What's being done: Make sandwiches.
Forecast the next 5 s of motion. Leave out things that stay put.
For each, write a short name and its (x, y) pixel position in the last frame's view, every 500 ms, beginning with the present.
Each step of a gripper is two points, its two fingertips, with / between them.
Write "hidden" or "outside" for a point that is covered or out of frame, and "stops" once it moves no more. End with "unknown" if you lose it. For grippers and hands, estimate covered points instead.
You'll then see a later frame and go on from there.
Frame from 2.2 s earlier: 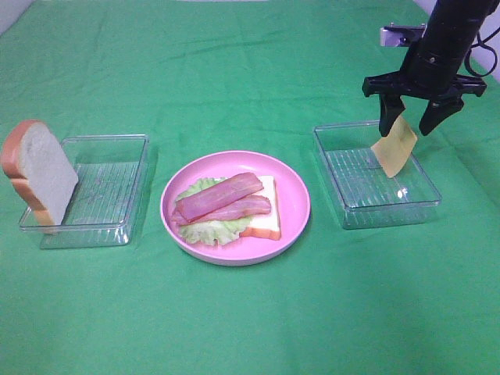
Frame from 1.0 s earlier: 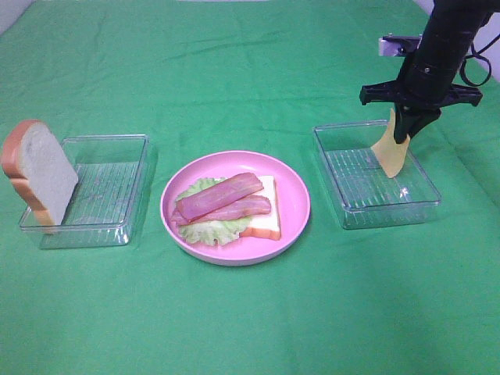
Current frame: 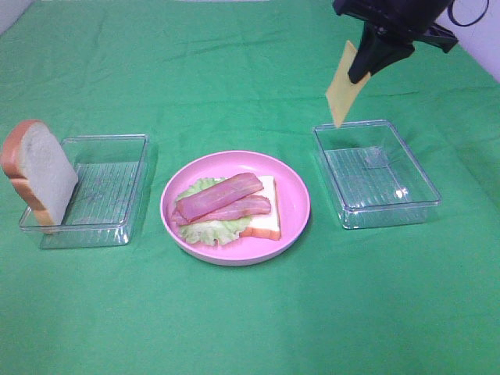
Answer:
yellow cheese slice: (346, 84) (205, 141) (191, 177) (200, 185) (207, 196) (214, 198) stops
right gripper: (352, 81)/(357, 82) (210, 140)/(214, 143) (193, 176)/(196, 180) (201, 182)/(204, 186) (216, 188)/(219, 192) (232, 172)/(269, 178) (299, 133)/(354, 129) (434, 144)/(474, 137) outside outside outside

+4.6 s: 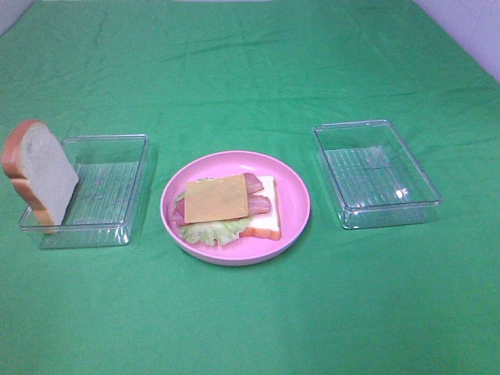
white bread slice: (40, 172) (40, 172) (40, 172) (40, 172) (40, 172) (40, 172) (44, 147) (59, 90) (167, 105) (228, 162) (230, 176)
left gripper: outside outside outside (5, 122)/(0, 123) (19, 136)/(1, 137) (40, 157)/(2, 156) (39, 133)/(19, 134) (49, 74)/(30, 78) (153, 91)/(134, 98) (219, 147)/(200, 155) (223, 160)/(200, 170)

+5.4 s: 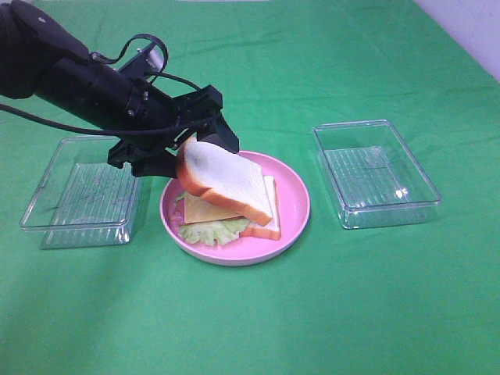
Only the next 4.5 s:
white bread slice: (224, 180) (214, 194) stops
left gripper: (237, 152)/(184, 177) (199, 114)/(140, 117) (77, 48)/(17, 38) outside outside outside outside outside outside outside

